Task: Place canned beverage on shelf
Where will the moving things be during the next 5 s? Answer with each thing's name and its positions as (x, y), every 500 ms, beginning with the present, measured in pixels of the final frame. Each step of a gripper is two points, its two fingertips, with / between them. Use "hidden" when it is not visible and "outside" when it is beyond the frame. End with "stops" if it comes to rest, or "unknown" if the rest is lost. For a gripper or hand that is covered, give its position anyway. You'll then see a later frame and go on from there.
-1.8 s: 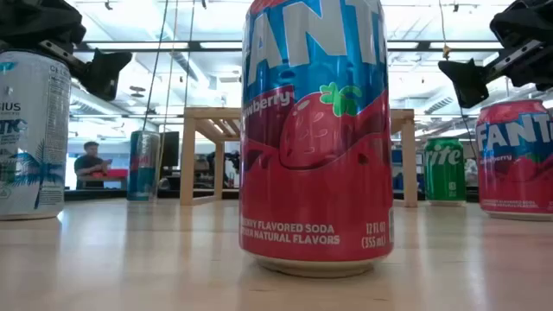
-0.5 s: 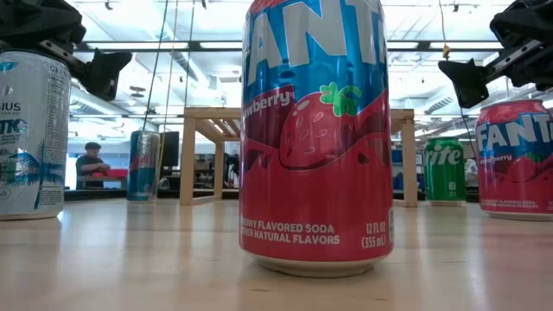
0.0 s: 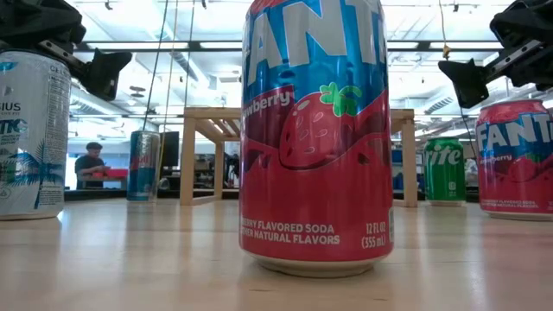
robot's left gripper: (130, 58)/(81, 22) (136, 56)/(96, 15) (149, 70)/(117, 35) (150, 74)/(122, 35) (150, 62)/(121, 22) (152, 60)/(129, 28) (150, 56)/(143, 34) (154, 75)/(165, 67) (144, 121)/(165, 116) (138, 140)/(160, 138) (137, 150)/(158, 150)
robot's right gripper: (487, 9)/(432, 59) (487, 9)/(432, 59) (487, 9)/(432, 59) (487, 9)/(432, 59) (483, 11)/(430, 60) outside/(424, 38) outside/(421, 32) outside/(419, 36) outside/(419, 36) outside/(421, 34) outside/(421, 33)

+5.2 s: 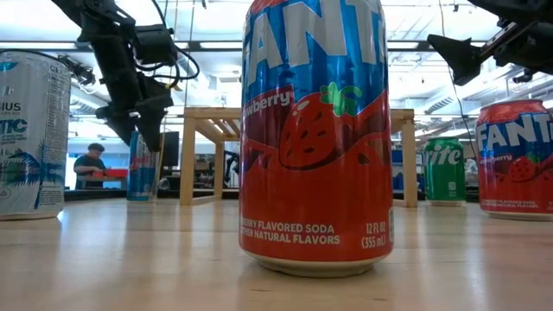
blue and silver Red Bull can: (143, 166) (143, 166) (153, 136) (170, 87) (201, 59) (229, 77) (231, 89) stops
robot's left gripper: (138, 149)/(156, 150) (140, 149)/(154, 149) (144, 131)/(158, 130) (167, 65)/(182, 57) (195, 52)/(210, 45) (221, 72)/(236, 68) (223, 83)/(237, 79) (223, 85)/(238, 80) (223, 85)/(238, 80) (225, 84)/(240, 80) (230, 76)/(245, 71)

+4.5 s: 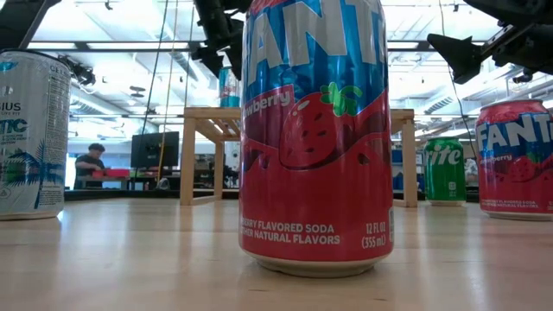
green Sprite can: (444, 171) (444, 171) (444, 171) (444, 171) (444, 171) (444, 171) (444, 171) (444, 171) (445, 169) (450, 159) (442, 94)
robot's left gripper: (225, 84)/(240, 80) (230, 76)/(245, 71) (237, 38)/(250, 30) (235, 28)/(244, 18) (224, 14)/outside outside outside stops
robot's right gripper: outside/(421, 32) outside/(421, 32) outside/(420, 28) (435, 3)/(426, 32) (441, 32)/(435, 45) (437, 97)/(456, 105) (426, 123)/(453, 130) (426, 146)/(453, 146) (431, 155)/(452, 153) (436, 137)/(456, 137) (431, 70)/(448, 75)

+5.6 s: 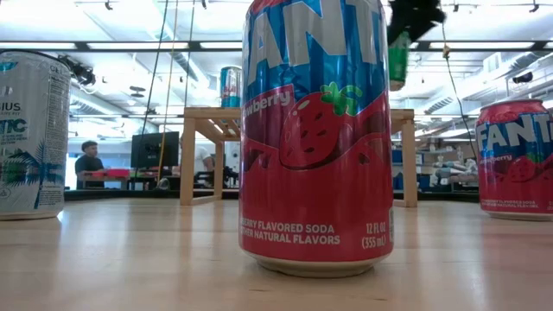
robot's left gripper: outside outside outside (208, 2)/outside (207, 2)/outside (206, 3)/outside outside outside outside (291, 8)/outside (303, 55)/(318, 42)
robot's right gripper: (377, 40)/(391, 46) (329, 55)/(341, 60) (310, 67)/(322, 73) (302, 79)/(314, 85) (302, 78)/(315, 85) (301, 76)/(314, 87) (317, 50)/(328, 63) (341, 6)/(351, 25) outside/(371, 9) outside/(382, 13) outside/(382, 14)

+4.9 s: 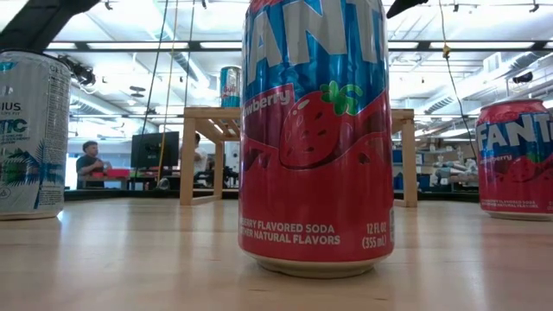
robot's left gripper: (302, 48)/(317, 34) (296, 68)/(312, 58) (301, 74)/(316, 62) (301, 78)/(317, 66) (301, 79)/(318, 68) (303, 82)/(319, 71) (303, 82)/(319, 71) (300, 82)/(316, 71) (296, 79)/(312, 68) stops

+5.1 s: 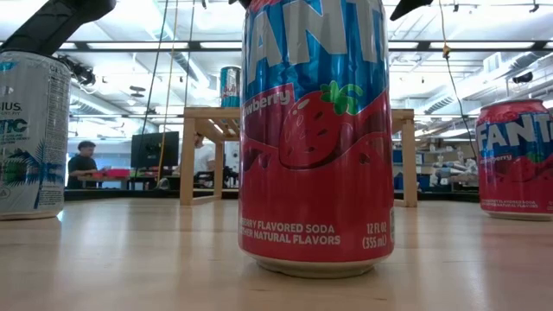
robot's left gripper: (296, 76)/(310, 66) (296, 75)/(311, 65) (300, 73)/(313, 62) (299, 74)/(312, 63) (300, 73)/(313, 62) (300, 72)/(314, 62) (300, 72)/(314, 62) (299, 73)/(313, 62) (298, 75)/(314, 61) (298, 83)/(317, 68) (302, 89)/(321, 74)
robot's right gripper: outside/(386, 16) outside/(386, 16) outside/(386, 16) outside/(379, 12) outside/(369, 3) stops

